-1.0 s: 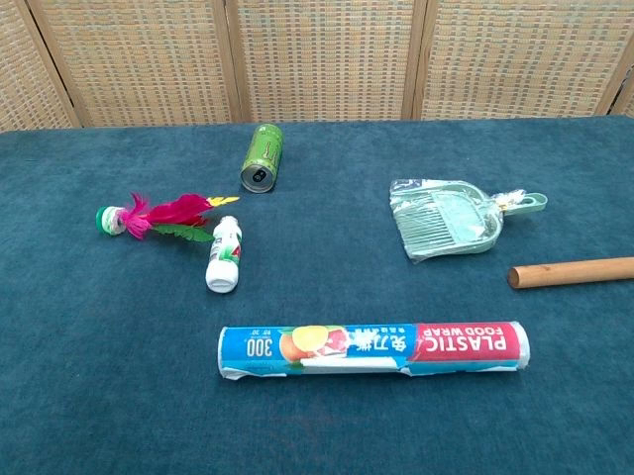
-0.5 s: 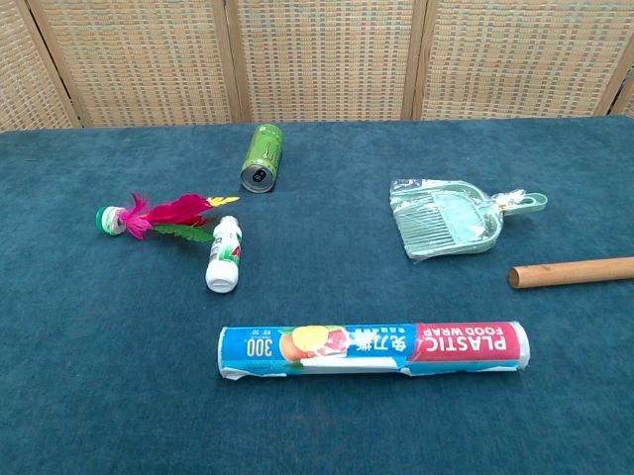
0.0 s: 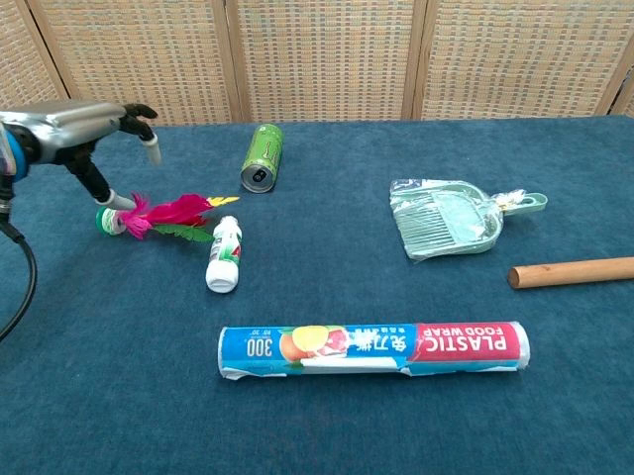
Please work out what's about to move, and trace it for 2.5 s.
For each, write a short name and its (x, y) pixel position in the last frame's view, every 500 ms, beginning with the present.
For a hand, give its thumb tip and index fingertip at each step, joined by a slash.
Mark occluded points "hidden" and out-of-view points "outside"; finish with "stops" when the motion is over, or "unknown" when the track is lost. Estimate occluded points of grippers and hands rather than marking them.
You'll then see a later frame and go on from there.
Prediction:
colorful feather shuttlecock: (160, 217) (160, 217) (163, 217) (148, 200) (82, 190) (45, 192)
robot hand: (134, 206)/(157, 163) (192, 214)/(201, 198) (195, 209)/(197, 199) (171, 181)/(171, 170) (60, 158)/(55, 142) outside

